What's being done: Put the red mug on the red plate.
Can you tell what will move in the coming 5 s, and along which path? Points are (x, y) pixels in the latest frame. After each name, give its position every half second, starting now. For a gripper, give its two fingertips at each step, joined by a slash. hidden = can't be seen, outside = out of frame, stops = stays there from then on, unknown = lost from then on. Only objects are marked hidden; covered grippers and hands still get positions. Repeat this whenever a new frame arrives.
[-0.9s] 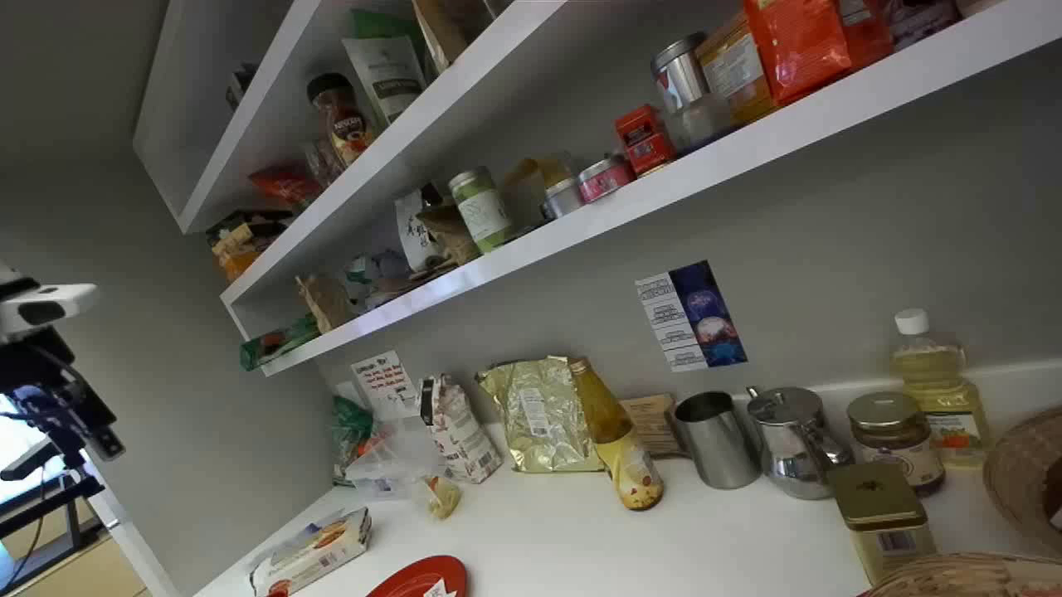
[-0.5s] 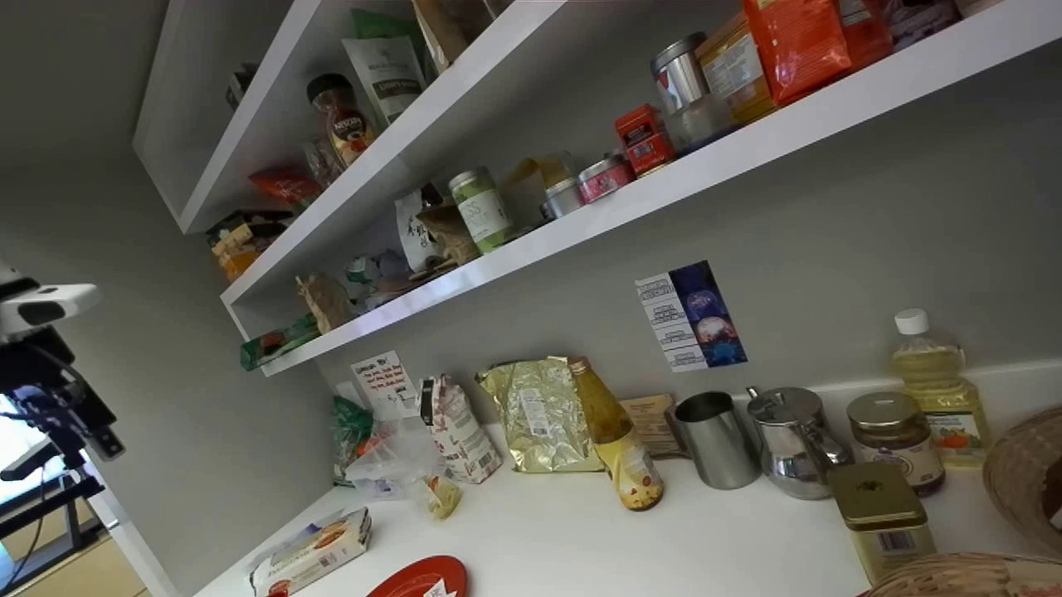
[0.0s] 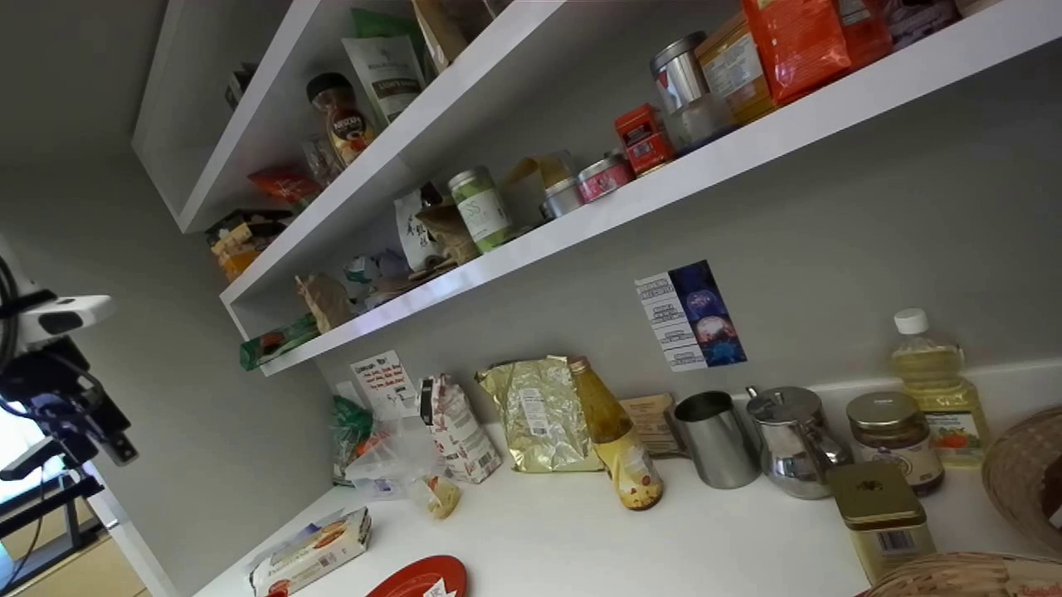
gripper: (131, 462)/(96, 459) (172, 499)/(132, 500) (196, 518)/(158, 520) (215, 536)/(180, 540) (248, 562)/(213, 571) (279, 559)/(247, 567) (279, 589)/(246, 595) outside outside (296, 594)/outside outside

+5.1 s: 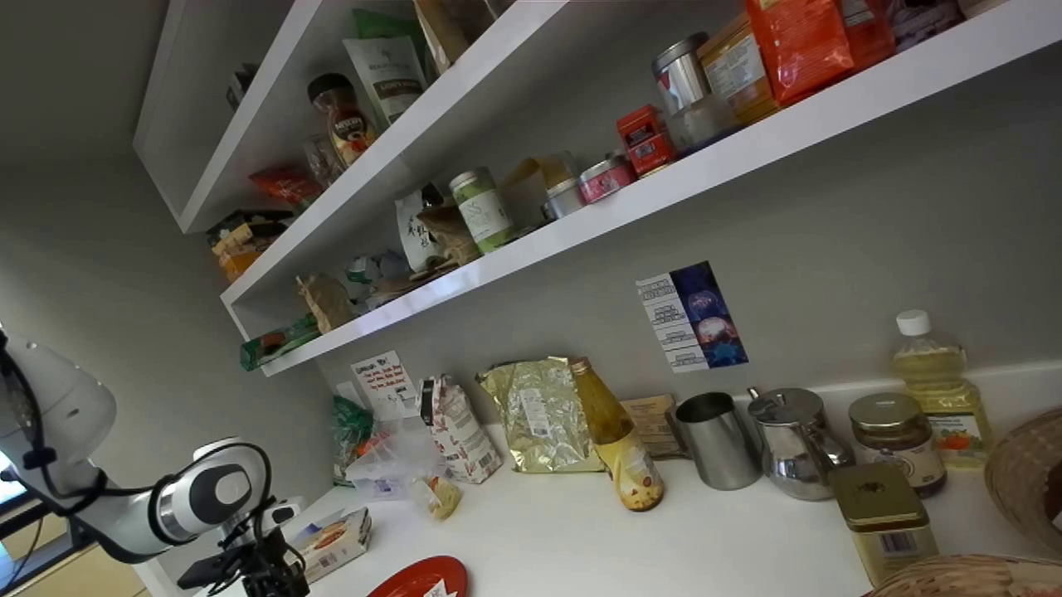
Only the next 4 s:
red mug: hidden hidden hidden (297, 547) (307, 563) (322, 585) hidden hidden hidden
gripper: outside outside outside (317, 559)/(316, 559) (327, 568)/(326, 568) outside outside outside outside

